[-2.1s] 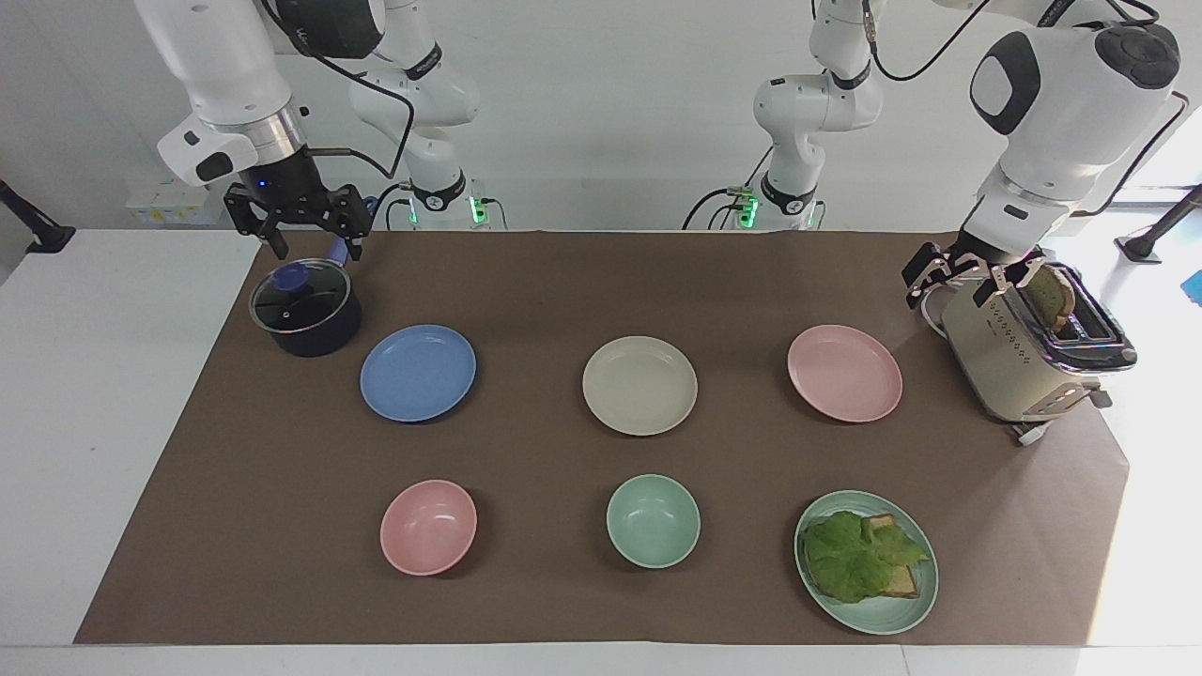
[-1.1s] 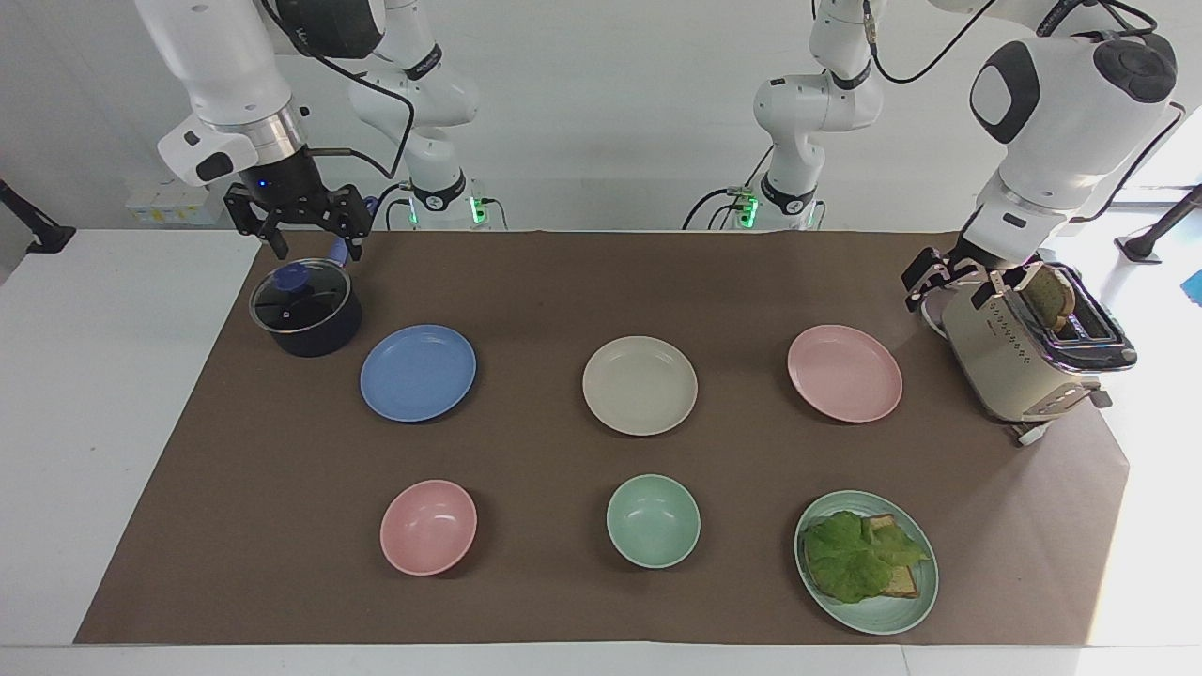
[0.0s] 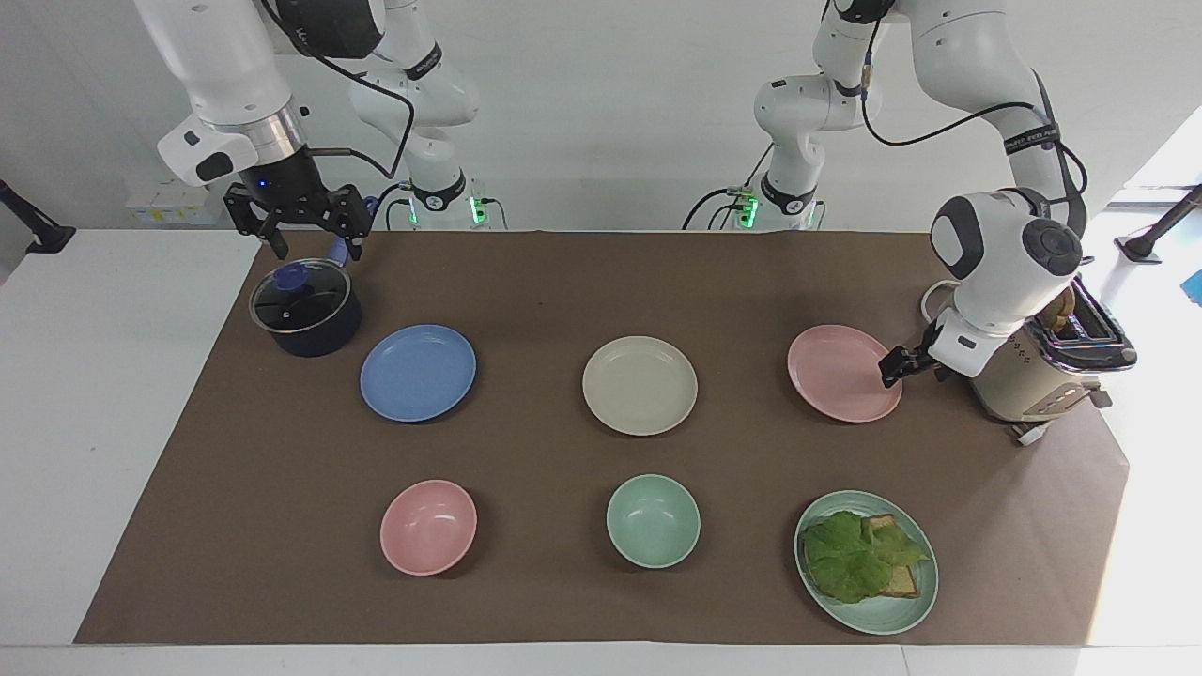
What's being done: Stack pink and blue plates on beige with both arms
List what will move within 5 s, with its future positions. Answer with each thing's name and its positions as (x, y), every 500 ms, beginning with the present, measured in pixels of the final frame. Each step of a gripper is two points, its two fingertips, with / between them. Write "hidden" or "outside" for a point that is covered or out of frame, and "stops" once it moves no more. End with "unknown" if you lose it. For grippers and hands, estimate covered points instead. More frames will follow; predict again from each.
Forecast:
pink plate: (843, 374) (843, 374) (843, 374) (841, 369) (824, 358) (794, 346) (715, 351) (663, 374) (647, 383) stops
robot's left gripper: (889, 382)/(938, 376) (884, 375)/(929, 366) (876, 358)/(910, 352) (877, 356)/(897, 352) (886, 346)/(889, 346) (873, 323)/(875, 323) (770, 331)/(772, 330) (703, 357)/(705, 357) (693, 366)/(718, 362) (785, 384)/(837, 385) (878, 350)/(937, 351)
robot's right gripper: (285, 253)/(354, 255) (285, 253)/(354, 255) (285, 253)/(354, 255) (285, 253)/(354, 255) (285, 253)/(354, 255) (285, 253)/(354, 255) (285, 253)/(353, 255) (273, 252)/(341, 255) (266, 257)/(334, 260) (290, 303)/(353, 306) (323, 353)/(380, 355)

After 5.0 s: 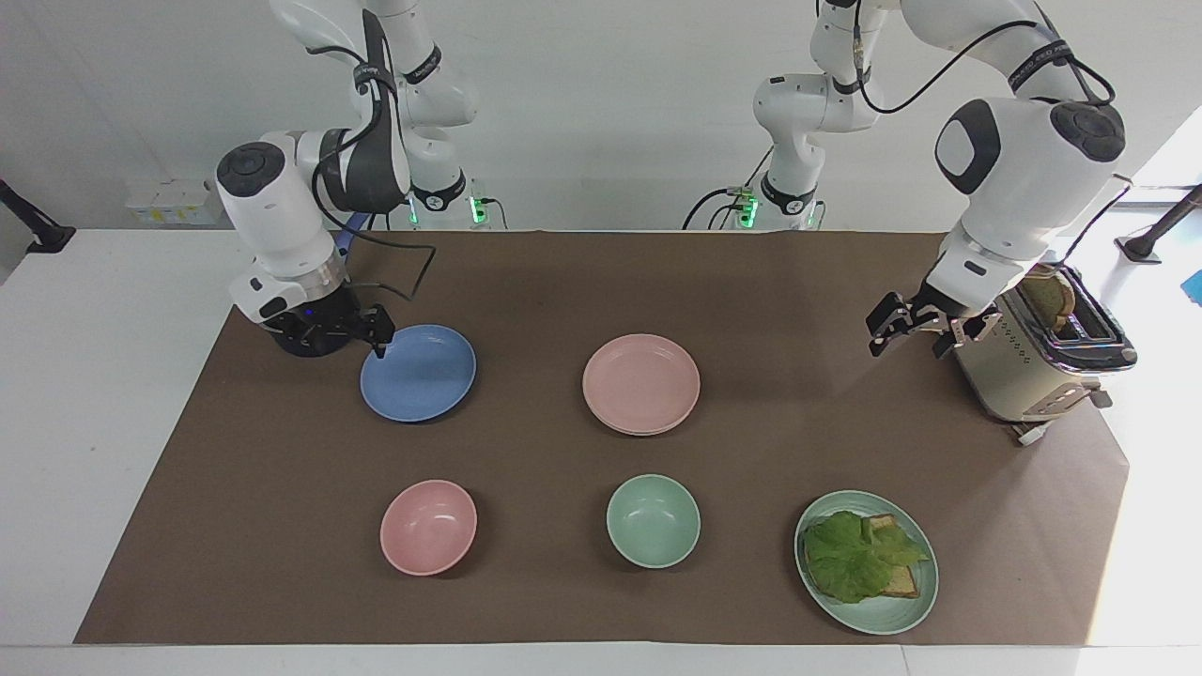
blue plate: (417, 372) (417, 372) (417, 372) (422, 378) (433, 385) (475, 370) (548, 340) (589, 340) (621, 344) (632, 349) (641, 368)
robot's left gripper: (876, 353)/(935, 355) (890, 315)/(954, 317) (895, 316)/(957, 317) stops
robot's right gripper: (322, 351)/(378, 353) (332, 383)/(386, 385) (343, 387)/(390, 385) (355, 381)/(376, 380) (370, 384)/(372, 384) (395, 367)/(397, 367) (479, 336)/(481, 336) (525, 341)/(527, 341) (560, 350)/(562, 350) (580, 364)/(581, 364) (582, 377)/(584, 377)

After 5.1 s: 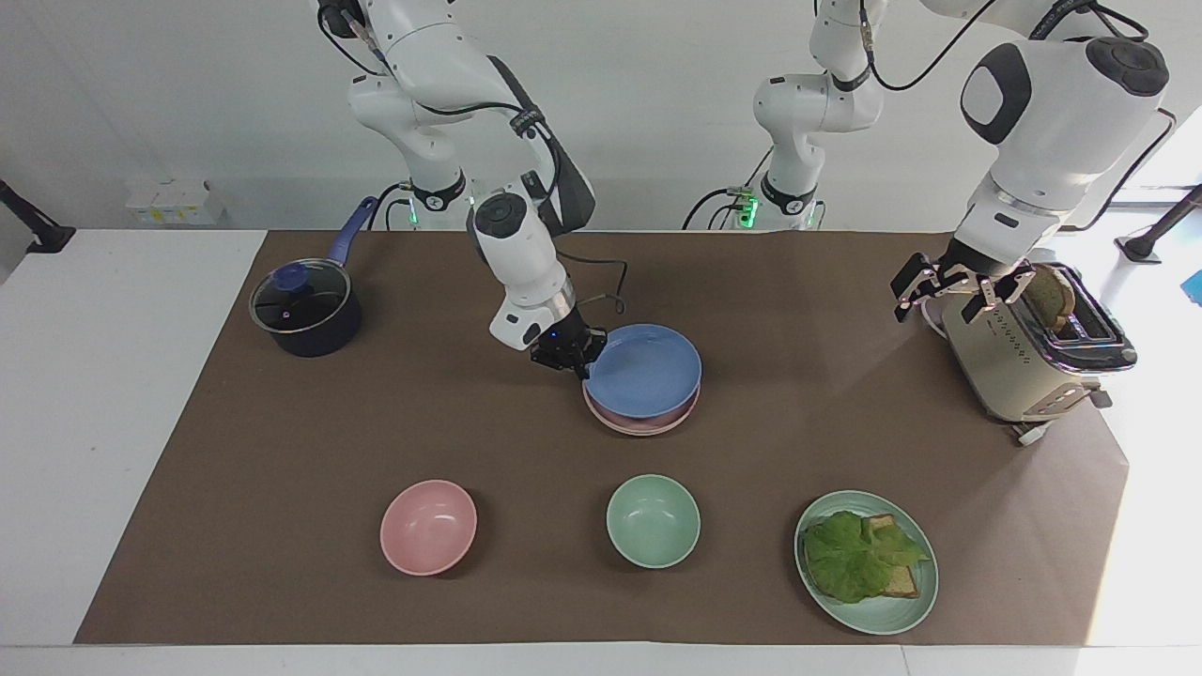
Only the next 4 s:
robot's right gripper: (582, 377)/(584, 376) (577, 378)/(593, 374) (555, 381)/(605, 369) (512, 373)/(566, 361) (397, 334)/(456, 329) (299, 298)/(363, 300) (267, 265)/(335, 270) (277, 252)/(345, 256) (274, 251)/(342, 255)

